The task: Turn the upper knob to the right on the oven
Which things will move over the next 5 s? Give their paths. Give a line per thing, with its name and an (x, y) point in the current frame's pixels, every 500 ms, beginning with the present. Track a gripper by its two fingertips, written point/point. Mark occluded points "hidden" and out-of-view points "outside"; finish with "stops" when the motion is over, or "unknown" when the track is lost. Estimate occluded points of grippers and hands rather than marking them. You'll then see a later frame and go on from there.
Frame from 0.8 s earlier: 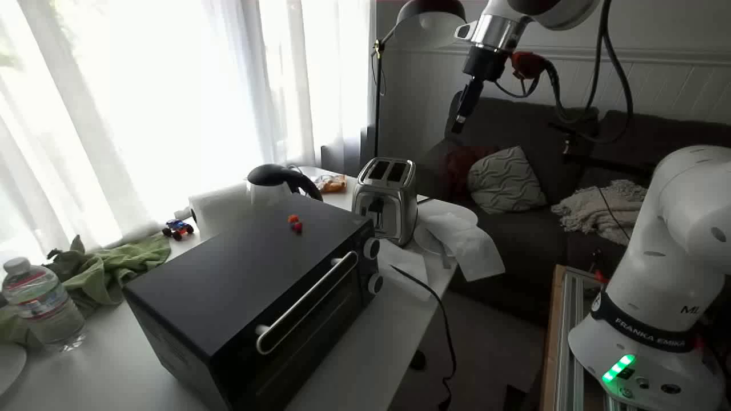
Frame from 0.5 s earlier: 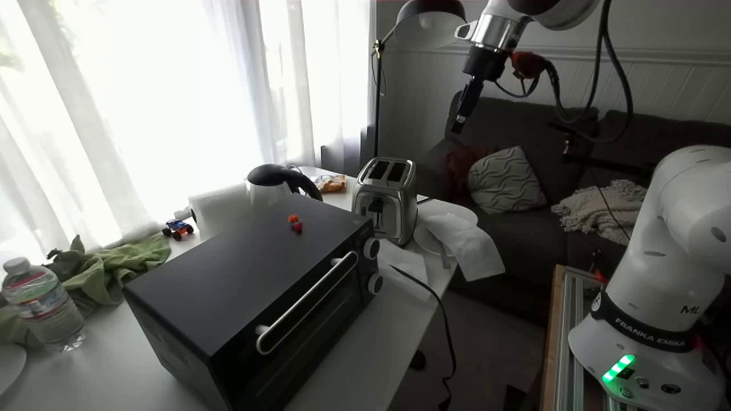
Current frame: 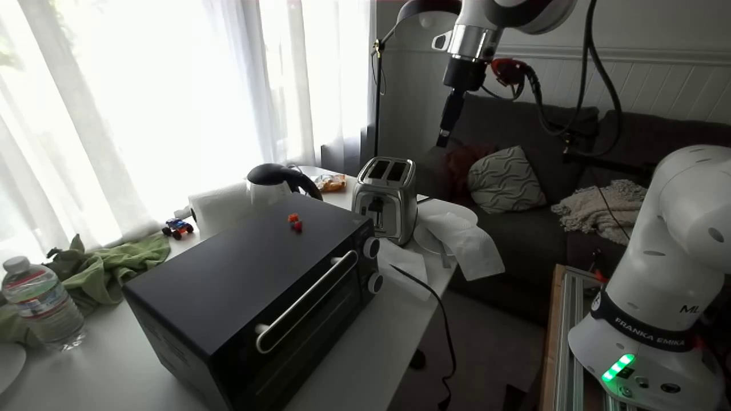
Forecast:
gripper: (444, 137)/(441, 147) (417, 168)/(408, 186) (411, 180)/(401, 199) (417, 189)/(404, 212) (411, 209)/(397, 236) (408, 222)/(394, 250) (395, 231)/(382, 260) (382, 235)/(368, 264) (382, 236)/(368, 265) (381, 242)/(369, 266) (380, 248)/(372, 262)

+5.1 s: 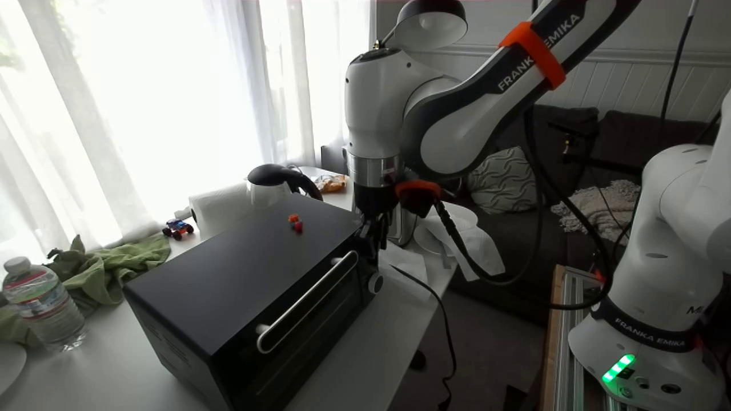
gripper: (380, 248)/(372, 262) (379, 250)/(371, 261) (379, 254)/(370, 260) (378, 256)/(371, 259) (378, 259)/(371, 258) (378, 260)/(371, 256) (381, 261)/(372, 255) (392, 257)/(379, 250) (397, 255)/(386, 252) (401, 239)/(389, 245) (404, 219)/(393, 234)

